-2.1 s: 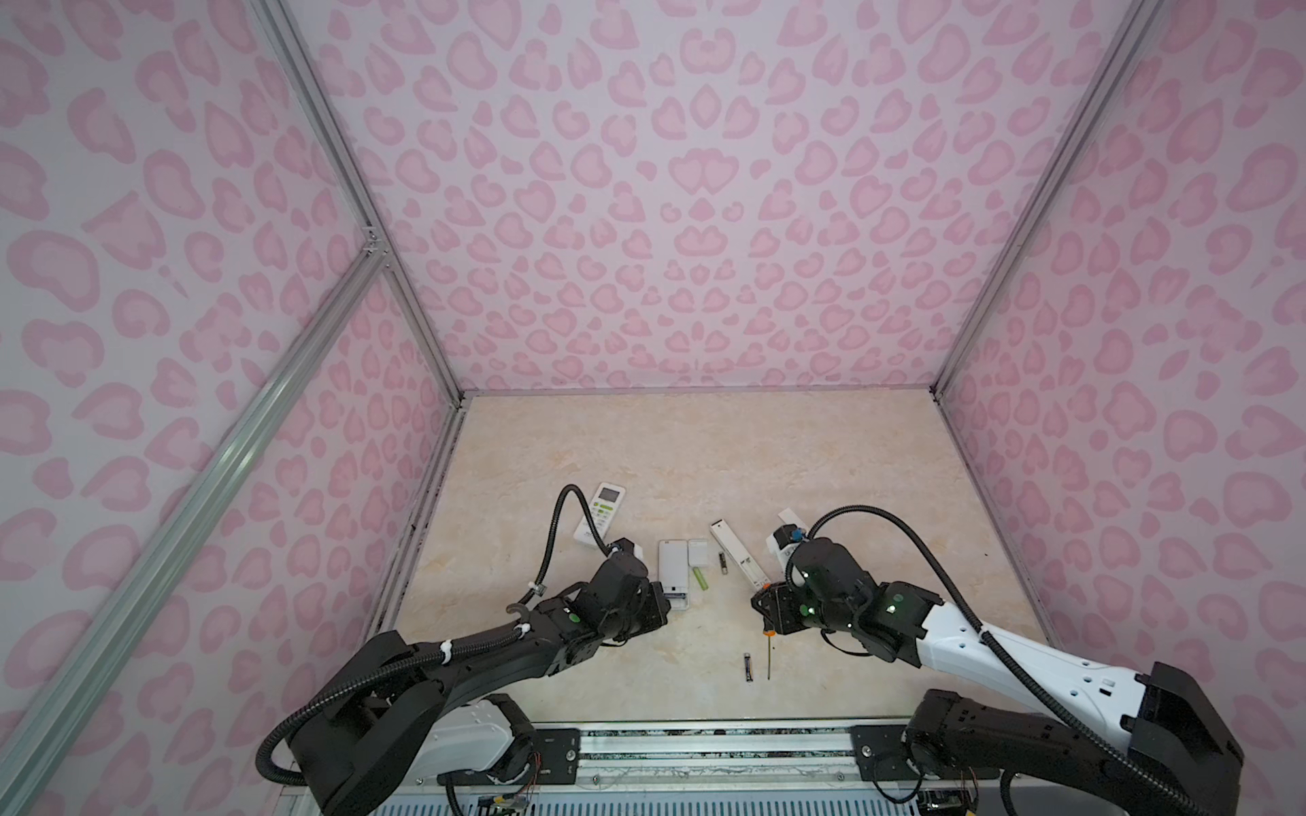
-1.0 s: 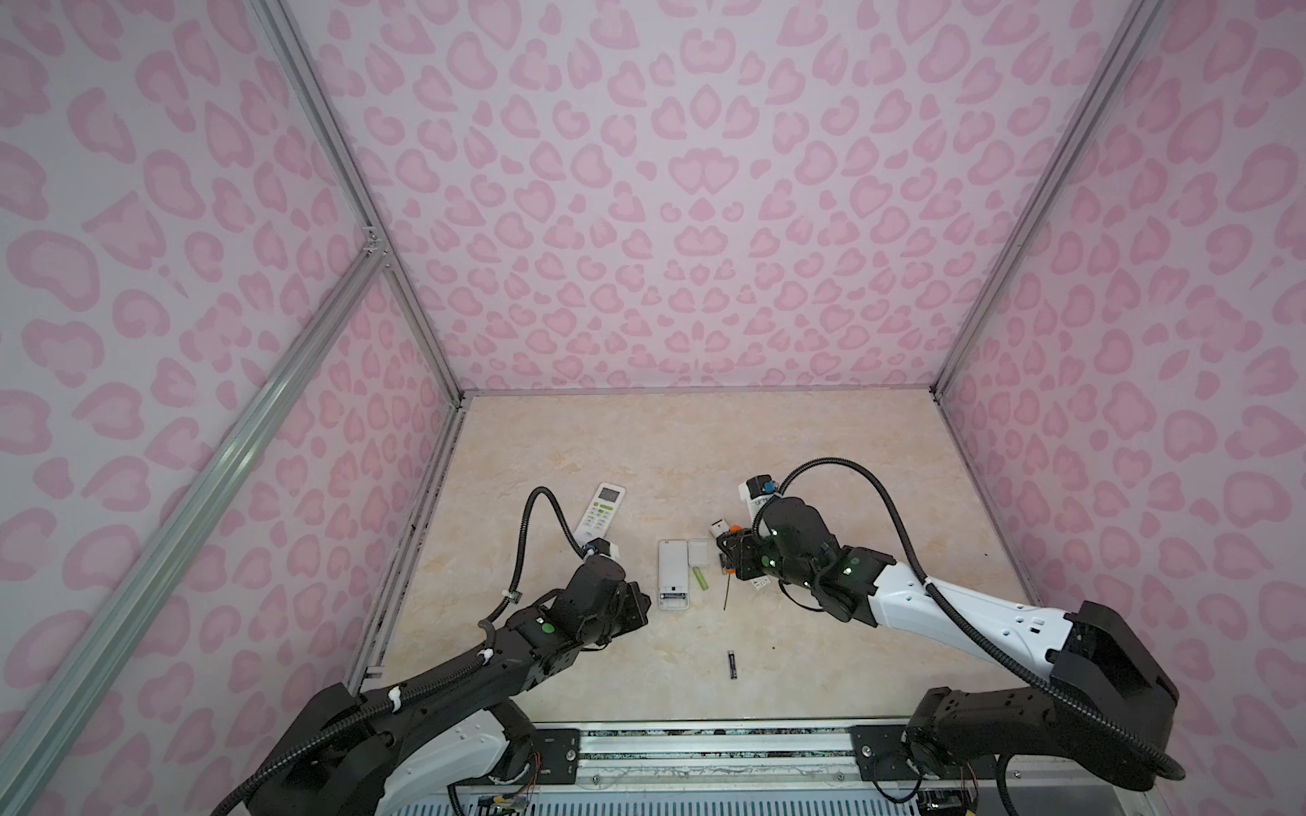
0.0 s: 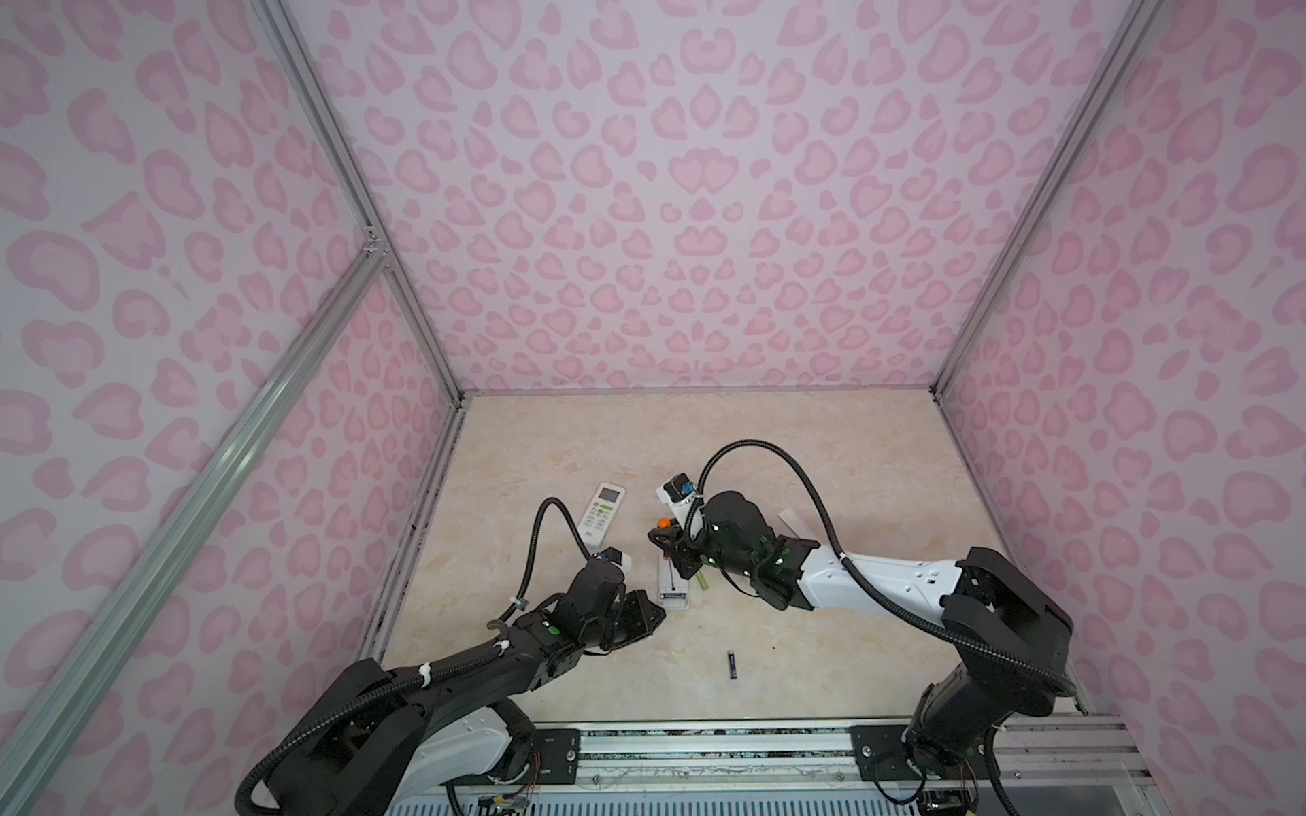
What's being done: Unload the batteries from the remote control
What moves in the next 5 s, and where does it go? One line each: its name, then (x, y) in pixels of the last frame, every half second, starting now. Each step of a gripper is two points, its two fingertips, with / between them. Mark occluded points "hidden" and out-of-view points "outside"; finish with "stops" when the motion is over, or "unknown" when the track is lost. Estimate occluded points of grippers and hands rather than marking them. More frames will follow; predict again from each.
robot's right gripper: (651, 534)/(658, 528) (651, 544)/(657, 537) (656, 546)/(662, 539) (658, 550)/(664, 543) (658, 552)/(664, 545) stops

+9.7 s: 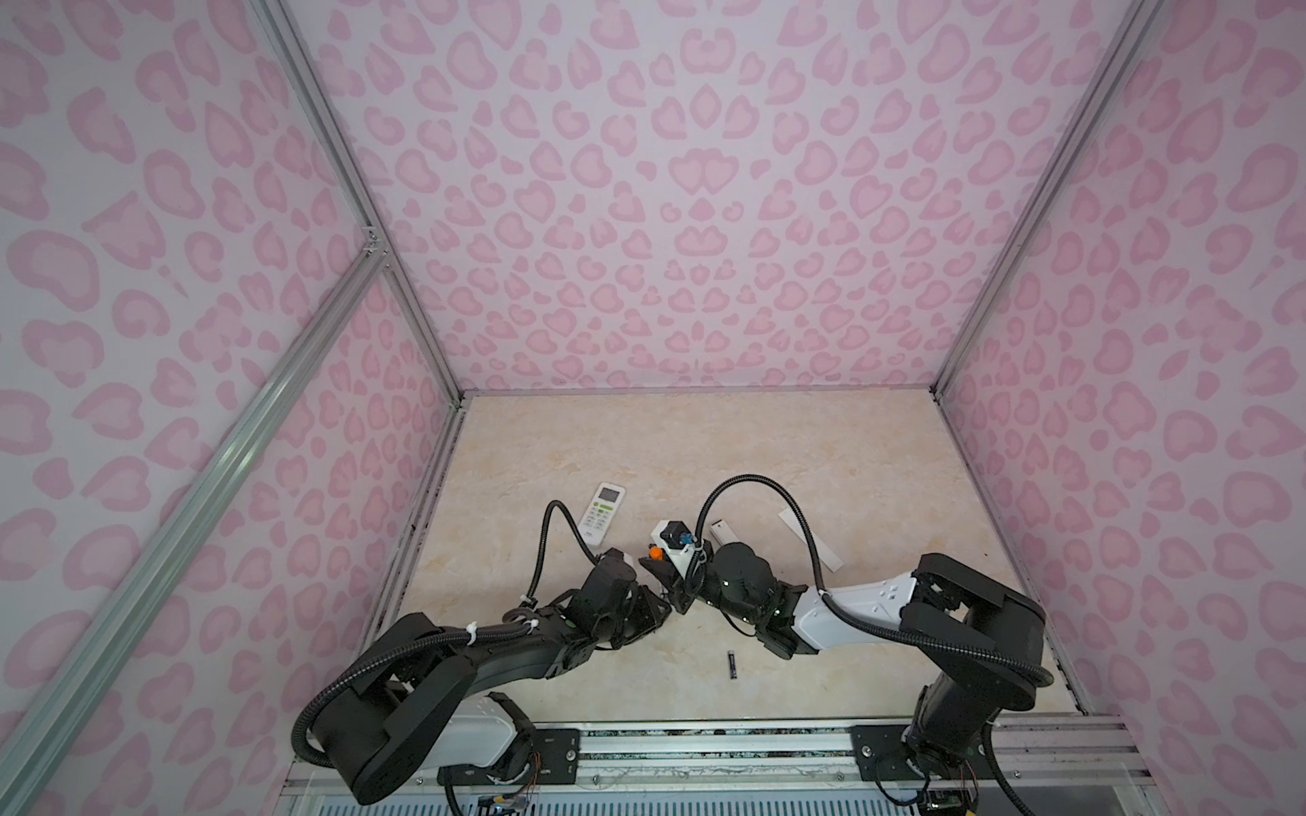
orange and black screwdriver: (661, 571) (663, 560) (665, 559) (673, 561) (676, 563) (678, 567) (677, 567) (672, 563) (668, 568) (666, 571) (717, 541)
black battery: hidden (673, 596) (673, 596) (673, 596) (674, 596) (676, 598) (677, 600) (676, 600) (674, 603) (672, 620) (671, 622)
robot's right gripper: (644, 558)/(650, 550) (647, 545)/(654, 539) (648, 545)/(655, 538) (659, 544)/(665, 537) (662, 546)/(669, 539) (663, 551)/(670, 544) (667, 556)/(675, 549) (660, 546)/(667, 540) (653, 557)/(660, 550) (650, 560)/(657, 552) (693, 524)/(700, 519)

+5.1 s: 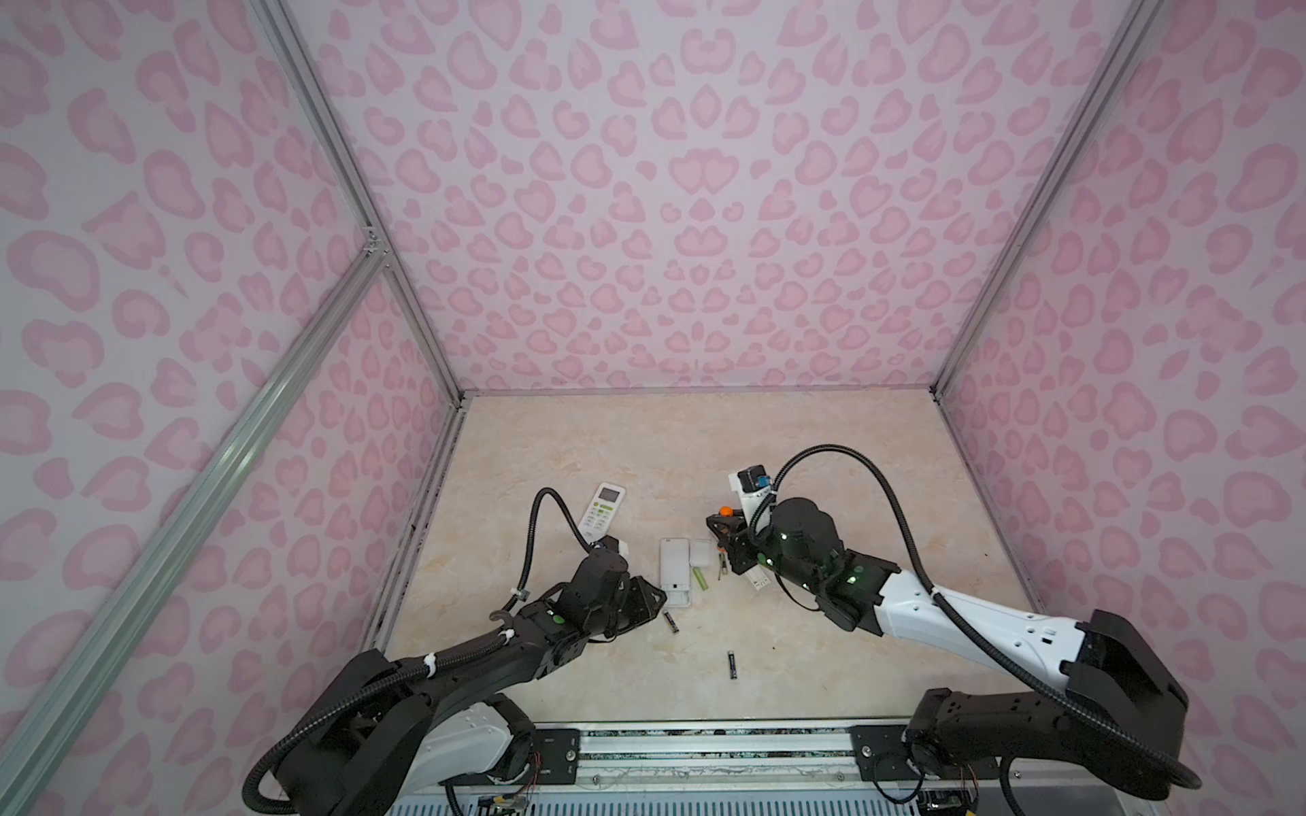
orange and black screwdriver: (724, 537) (816, 620) stops
white remote with display: (600, 514) (600, 514) (600, 514) (600, 514) (598, 517) (604, 526) (611, 535) (618, 541) (629, 532) (633, 527) (635, 523)
robot's left gripper: (656, 600)/(665, 596) (611, 563)/(629, 557) (570, 552)/(594, 545) (557, 539)/(599, 530) (574, 508)/(618, 506) (589, 515)/(619, 513) (594, 536)/(620, 531) (611, 534)/(636, 525) (623, 527)/(647, 516) stops
robot's right gripper: (710, 520)/(718, 516) (802, 590)/(811, 589) (799, 597)/(811, 596) (796, 579)/(817, 578) (796, 561)/(818, 560) (774, 550)/(793, 549) (687, 557)/(704, 554) (639, 562)/(656, 560) (634, 554)/(651, 552) (630, 549)/(641, 549) (636, 547)/(641, 546)

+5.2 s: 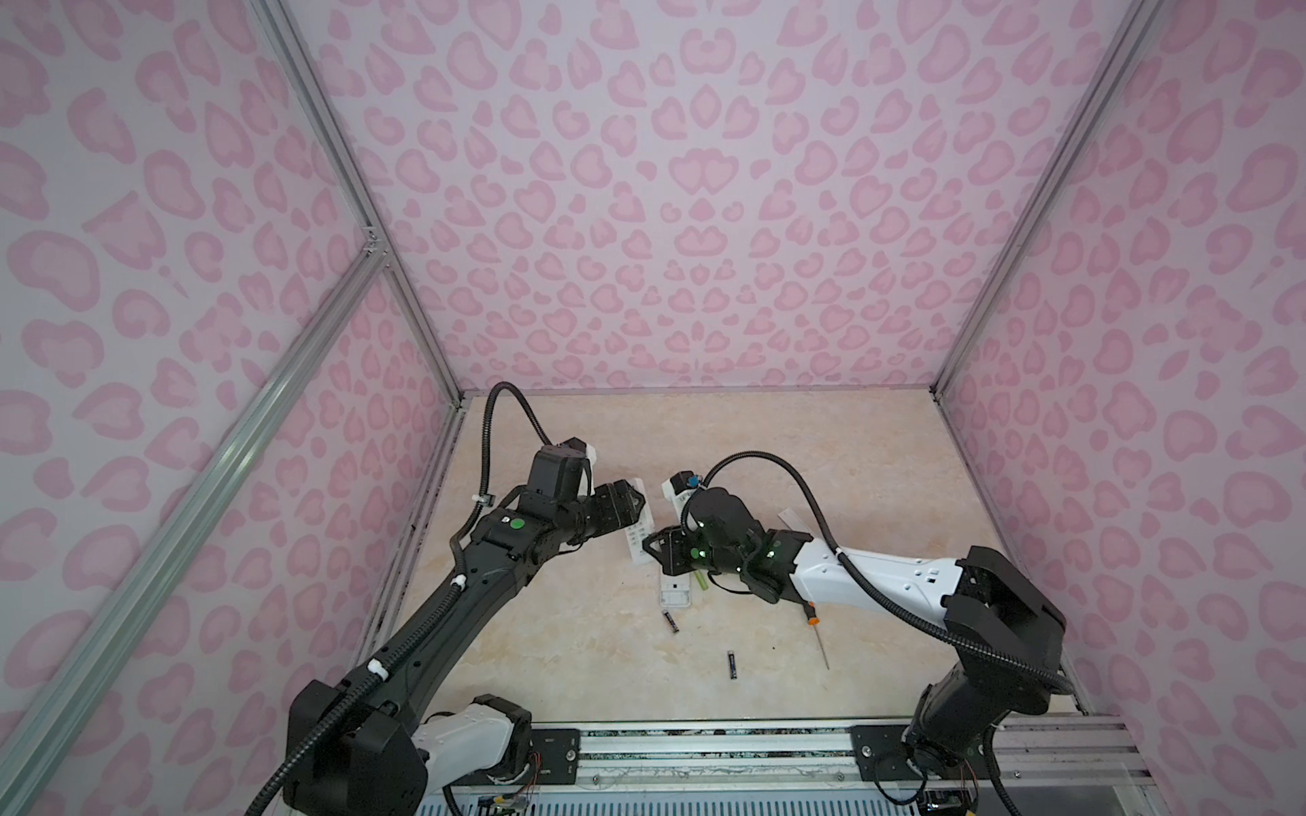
white remote with display: (639, 520) (638, 525) (634, 537) (636, 538) (627, 527) (620, 509) stops
robot's left gripper: (609, 513)/(643, 499) (591, 506)/(622, 485) (607, 523)/(626, 501) (617, 519)/(623, 512) (601, 504)/(607, 498) (596, 483)/(601, 480) stops
robot's right gripper: (644, 545)/(649, 544) (654, 554)/(659, 549) (650, 559)/(654, 553) (644, 568)/(658, 547) (646, 547)/(674, 526) (664, 514)/(686, 511) (645, 500)/(660, 503) (647, 501)/(653, 503) (647, 511)/(657, 515) stops

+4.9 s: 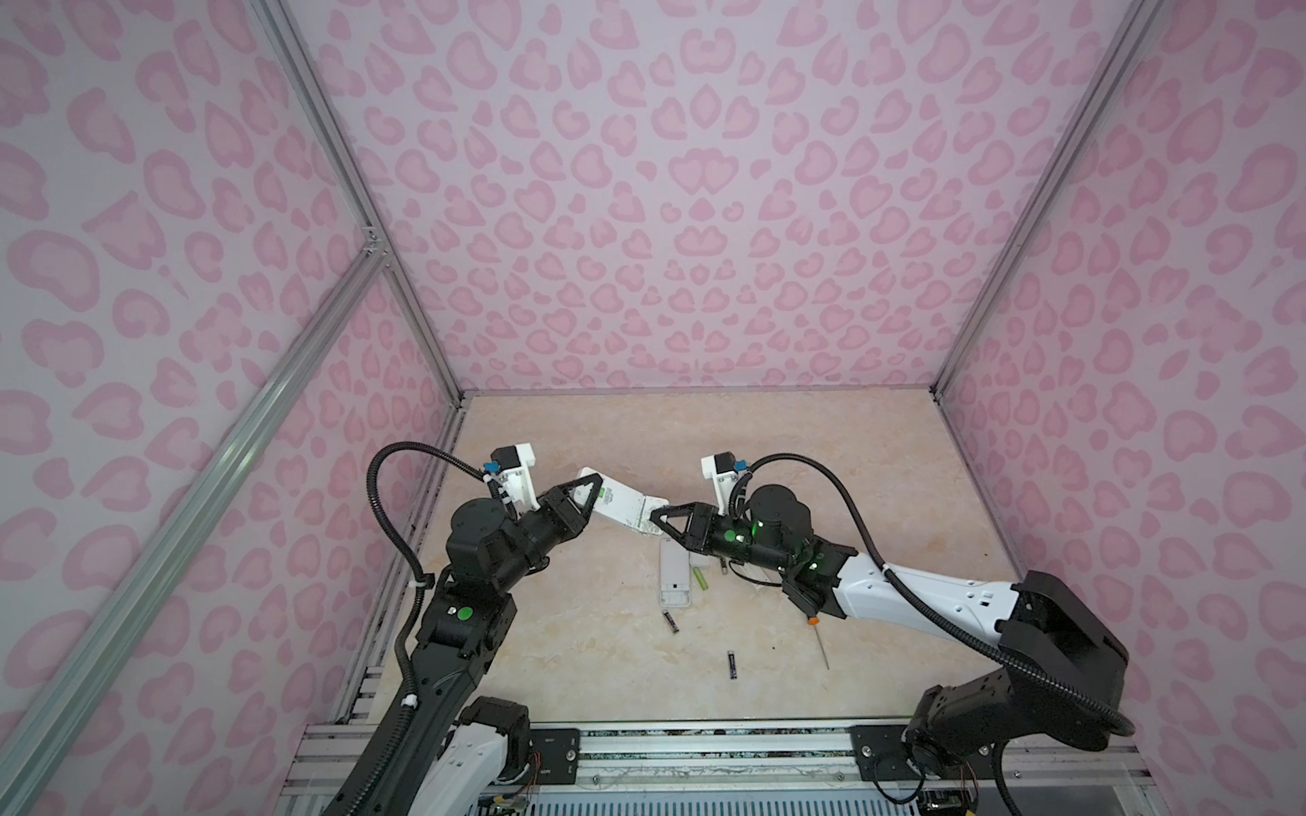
white remote with display: (618, 502) (618, 502) (621, 506) (621, 534) (622, 569) (622, 573) (622, 573) (613, 579) (601, 576) (614, 570) (614, 571)
small white battery cover: (653, 514) (651, 512) (664, 505) (696, 501) (737, 508) (747, 516) stops
robot's left gripper: (596, 480)/(600, 478) (596, 481)/(601, 478) (597, 482)/(602, 480) (601, 505)/(606, 501) (608, 549)/(613, 545) (608, 553)/(613, 548) (606, 554)/(614, 547) (581, 565)/(604, 547) (574, 555)/(616, 537) (559, 543)/(605, 531) (566, 535)/(615, 528)
robot's right gripper: (651, 516)/(656, 518) (649, 512)/(651, 513) (656, 509)/(657, 510) (687, 497)/(688, 498) (730, 506)/(732, 506) (741, 513)/(746, 516) (748, 508)/(764, 515) (774, 522)/(795, 526) (806, 559)/(830, 562) (812, 569)/(837, 572) (800, 593)/(826, 595)

